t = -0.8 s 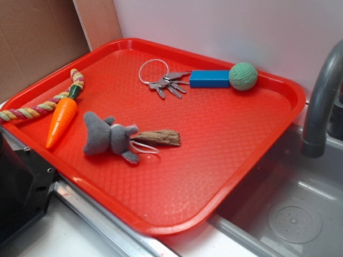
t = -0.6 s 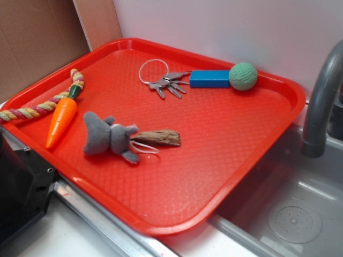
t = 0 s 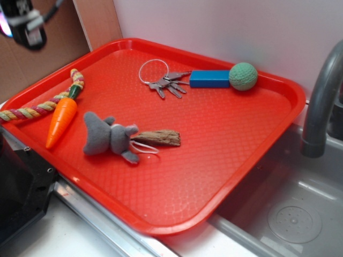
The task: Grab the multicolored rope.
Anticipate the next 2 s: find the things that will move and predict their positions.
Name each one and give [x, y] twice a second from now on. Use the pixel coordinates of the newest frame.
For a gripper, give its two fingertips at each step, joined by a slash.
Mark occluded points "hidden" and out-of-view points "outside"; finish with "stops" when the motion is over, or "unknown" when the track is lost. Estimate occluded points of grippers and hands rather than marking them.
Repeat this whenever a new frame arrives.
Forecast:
robot's right gripper: [19, 32]/[40, 42] [41, 102]/[54, 117] [25, 101]/[37, 117] [4, 83]/[18, 98] [20, 101]/[33, 115]

